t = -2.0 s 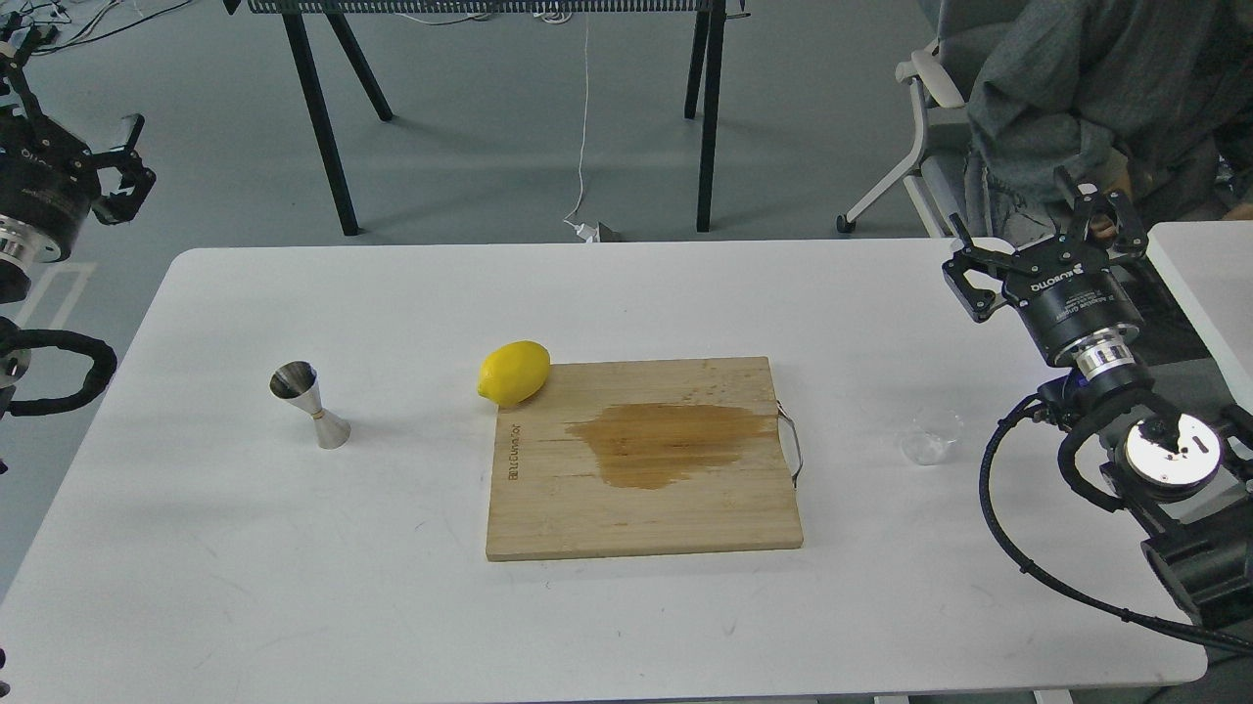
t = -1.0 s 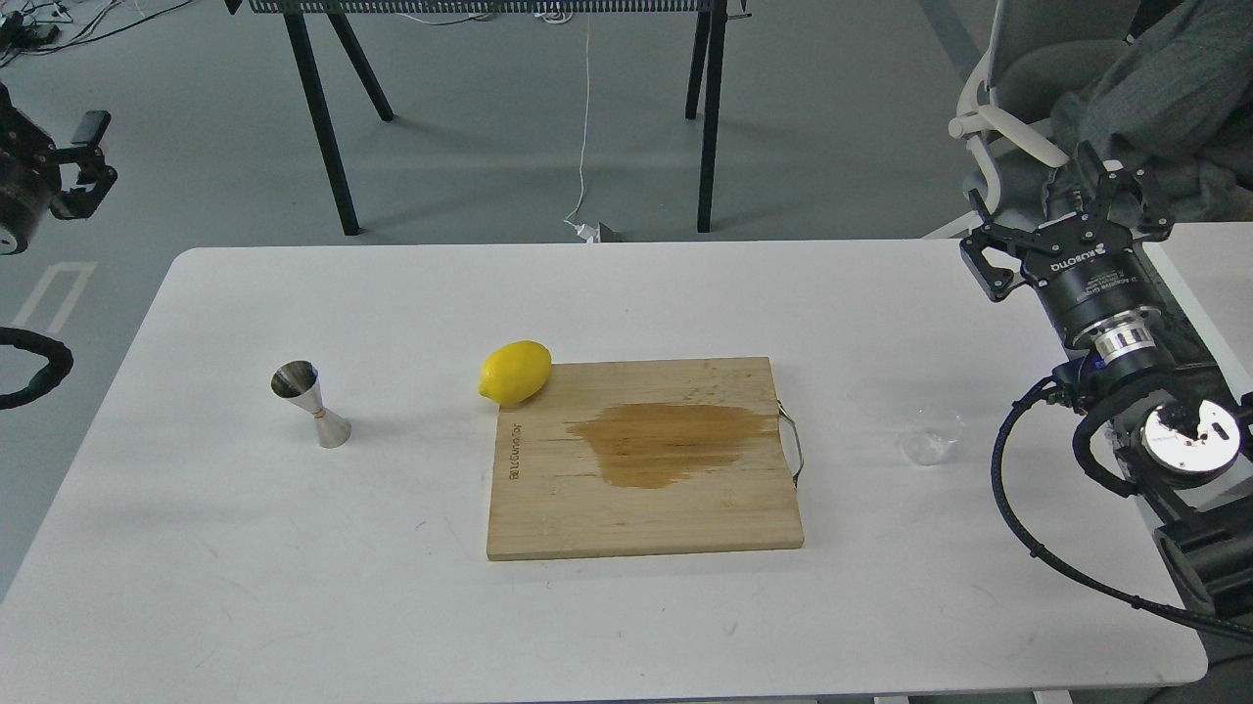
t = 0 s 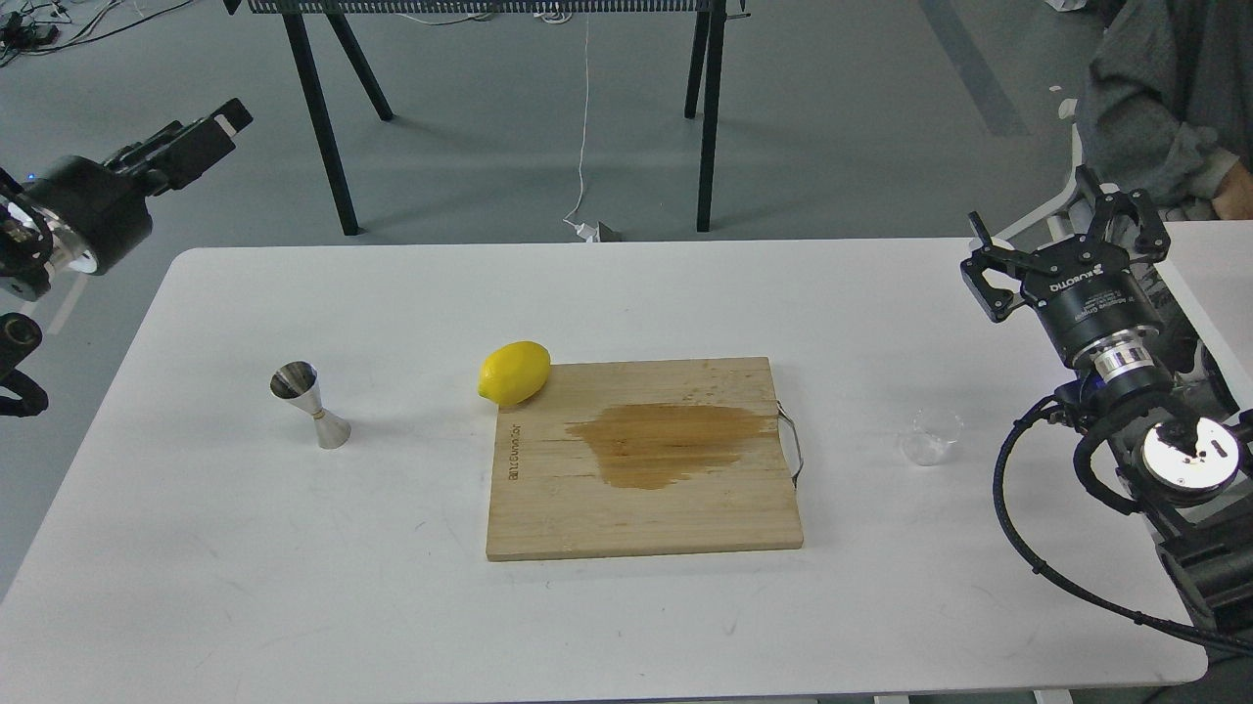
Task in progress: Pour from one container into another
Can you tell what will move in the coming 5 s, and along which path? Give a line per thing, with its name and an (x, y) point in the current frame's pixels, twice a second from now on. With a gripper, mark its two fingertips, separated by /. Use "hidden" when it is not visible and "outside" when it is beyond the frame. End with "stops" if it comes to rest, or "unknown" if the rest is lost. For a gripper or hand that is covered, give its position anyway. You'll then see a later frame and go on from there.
robot's left gripper: (242, 116)/(186, 133) (273, 209)/(210, 208) (312, 282)/(248, 274) (291, 336)/(226, 329) (296, 399)/(233, 396) (320, 430)/(259, 429) (322, 410)/(259, 409) (342, 410)/(281, 409) (360, 406)/(299, 405) (374, 394)/(314, 394) (382, 395)/(327, 396)
robot's right gripper: (1079, 172)/(981, 213) (1079, 177)/(981, 218) (1077, 185)/(980, 225) (1080, 188)/(983, 228) (1078, 188)/(981, 228) (1080, 191)/(984, 231) (1081, 193)/(984, 233) (1081, 197)/(985, 236) (1083, 199)/(986, 238) stops

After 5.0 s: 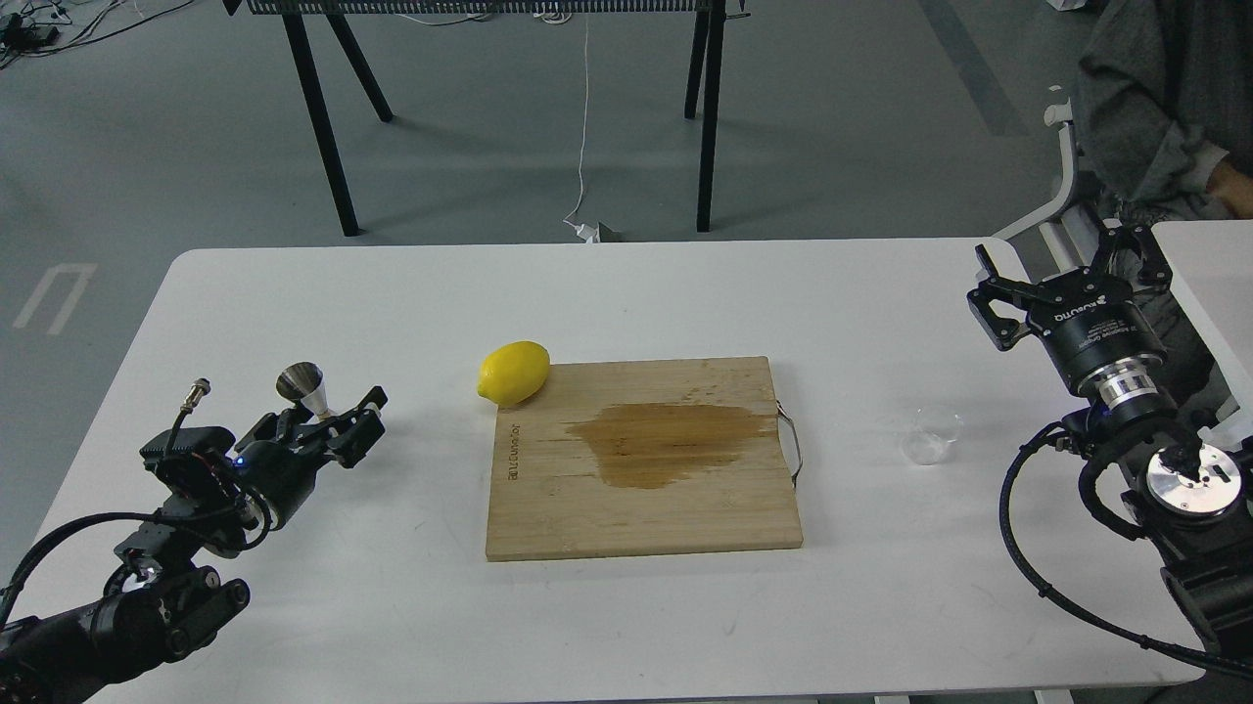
steel double-cone jigger: (315, 405) (315, 405) (317, 407) (314, 405) (341, 327) (392, 203) (599, 222) (682, 342) (646, 393) (630, 407) (633, 414)
robot's left gripper: (382, 395)/(327, 396) (363, 392)/(325, 392) (356, 396)/(332, 395) (340, 396)/(334, 396) (334, 339)/(328, 339) (416, 190)/(410, 189) (644, 216)/(638, 213) (718, 354)/(712, 349) (660, 396)/(654, 391) (658, 410)/(650, 403) (664, 422)/(643, 403)
robot's right gripper: (1083, 207)/(987, 245) (1084, 207)/(987, 246) (1084, 207)/(987, 246) (1082, 208)/(986, 247) (1083, 208)/(987, 246) (1088, 193)/(991, 232) (1119, 180)/(1021, 219) (1118, 170)/(1019, 210) stops

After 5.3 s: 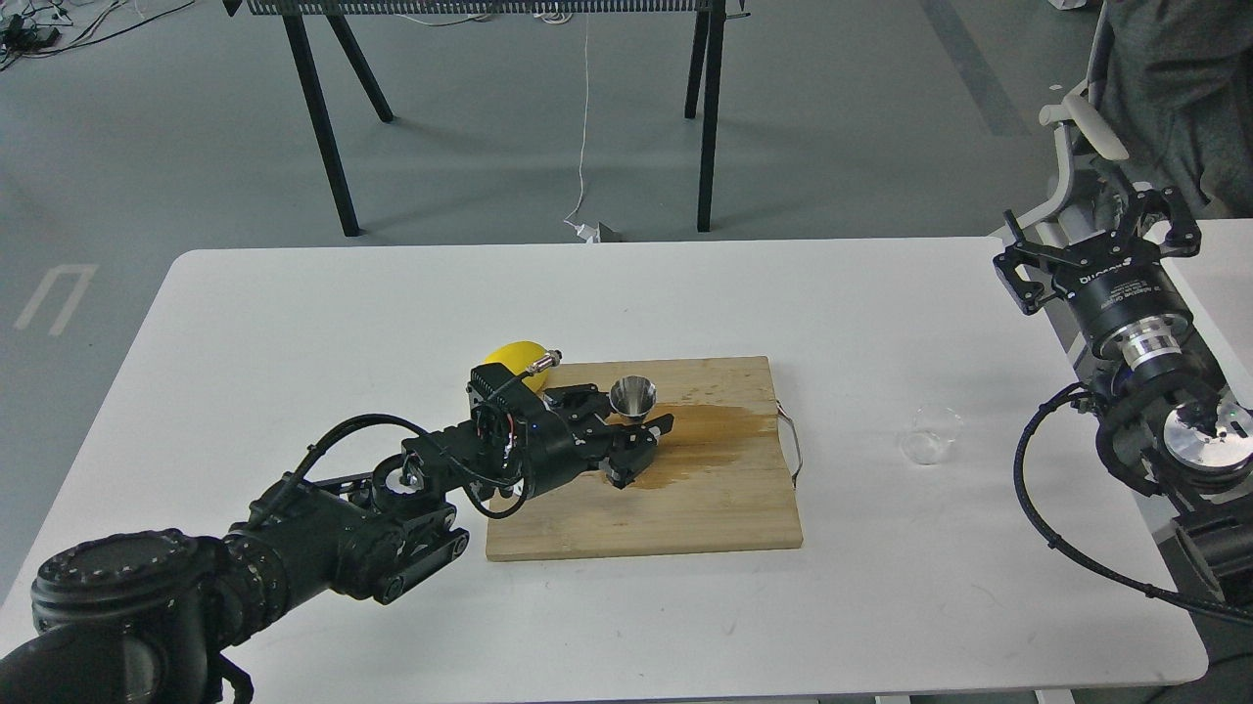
robot's left gripper: (674, 435)/(631, 395) (677, 438)/(633, 399) (675, 443)/(630, 404) (646, 438)/(600, 402) (627, 443)/(581, 408) (595, 447)/(550, 411) (502, 387)/(458, 371) (400, 192)/(398, 244) (147, 72)/(205, 153) (126, 93)/(191, 171) (148, 113)/(210, 189)
robot's right gripper: (1114, 171)/(1016, 211) (1114, 174)/(1015, 214) (1107, 177)/(1009, 217) (1108, 175)/(1010, 215) (1105, 177)/(1008, 217) (1103, 179)/(1006, 218) (1098, 174)/(1001, 213) (1088, 177)/(991, 217) (1087, 161)/(986, 190) (1132, 286)/(1030, 299) (1109, 421)/(1018, 425)

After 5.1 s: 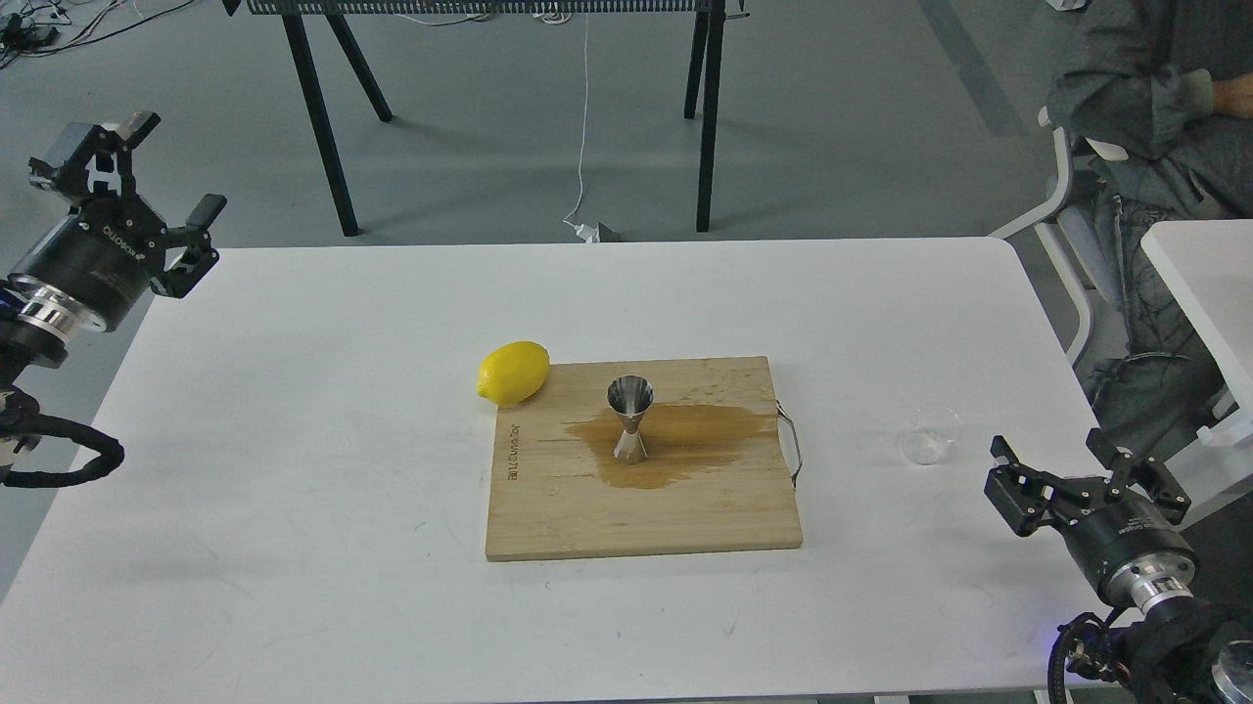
small clear glass cup: (932, 436) (932, 436) (932, 436) (932, 436) (932, 436) (932, 436) (932, 436) (934, 436) (933, 435) (925, 430) (894, 392)
robot's left gripper: (153, 122)/(214, 197) (154, 137)/(214, 211) (156, 149)/(214, 222) (155, 160)/(212, 232) (155, 165)/(212, 237) (161, 172)/(217, 243) (165, 176)/(221, 246) (166, 182)/(222, 251) stops
robot's right gripper: (1091, 436)/(1002, 441) (1037, 443)/(954, 454) (1002, 462)/(924, 474) (993, 452)/(916, 464) (989, 448)/(912, 460) (989, 441)/(912, 451) (980, 433)/(907, 443) (962, 424)/(909, 432) (950, 426)/(907, 434) (942, 421)/(909, 428) (908, 388)/(876, 399)

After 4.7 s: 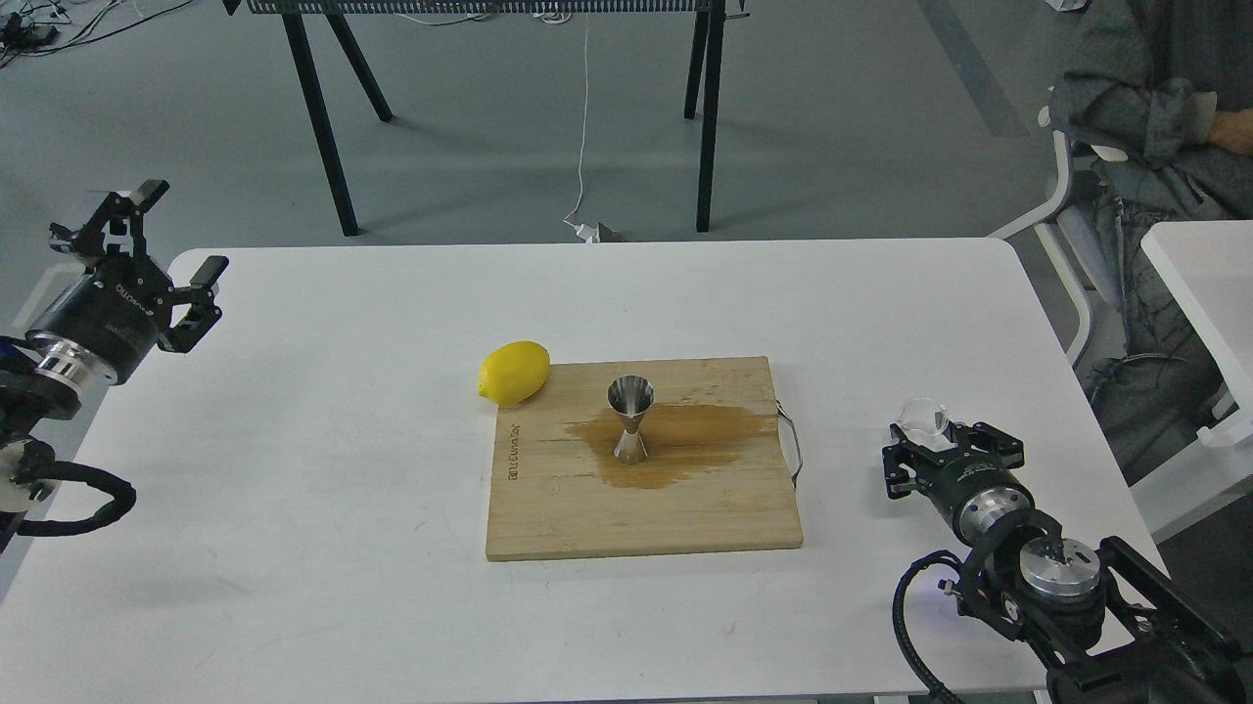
small clear glass cup: (922, 428) (862, 364) (758, 296) (695, 304) (657, 322) (637, 340) (632, 350) (627, 356) (631, 366) (635, 373) (635, 375)
robot's right gripper: (936, 418)/(905, 426) (881, 342)/(850, 358) (776, 266)/(751, 296) (695, 267)/(682, 302) (655, 281)/(650, 316) (632, 305)/(635, 336) (619, 313)/(628, 342) (617, 317)/(627, 344) (622, 322)/(634, 347) (622, 341)/(636, 364) (621, 336)/(637, 358)

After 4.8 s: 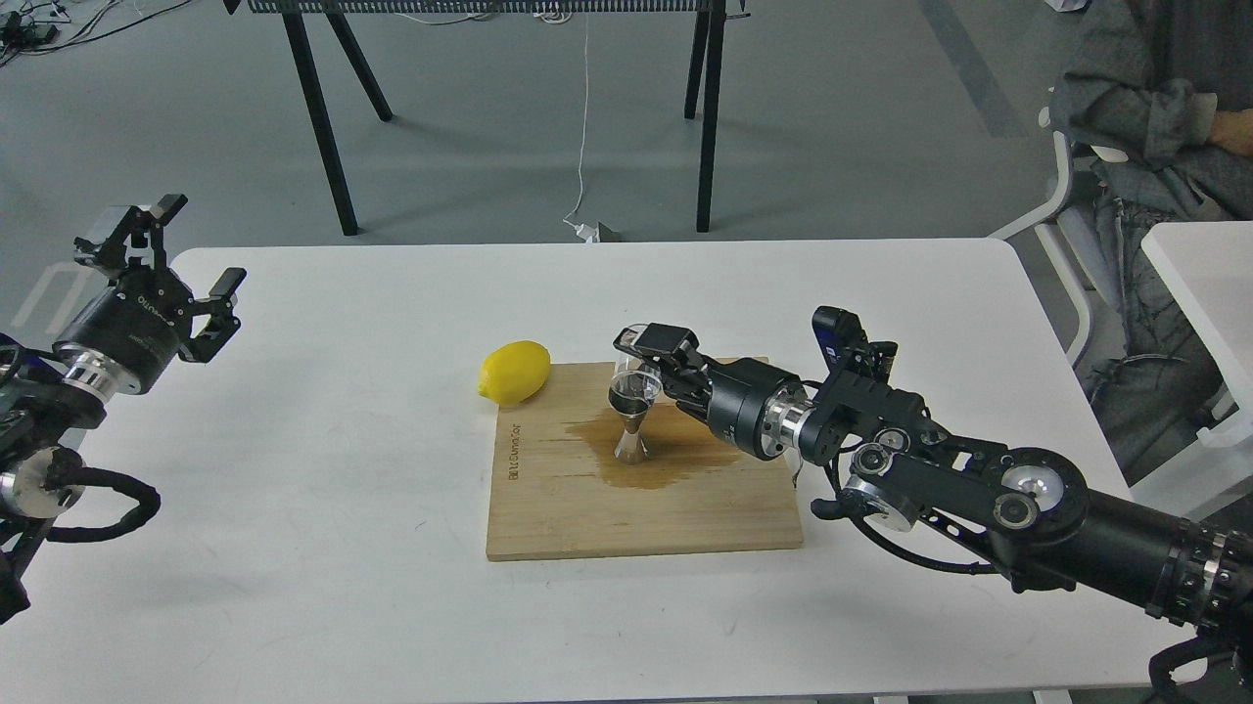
small clear glass cup: (636, 377) (632, 370) (634, 371) (701, 305) (910, 307) (984, 377) (963, 422) (950, 435) (945, 441) stops
robot's right gripper: (622, 339)/(637, 361) (619, 331)/(635, 352) (616, 338)/(634, 357) (687, 263)/(684, 296) (933, 268)/(897, 286) (1000, 371)/(965, 376) (972, 415)/(939, 419) (972, 424)/(922, 430) (982, 421)/(908, 432) (1020, 453)/(941, 464) (1150, 327)/(1048, 351)

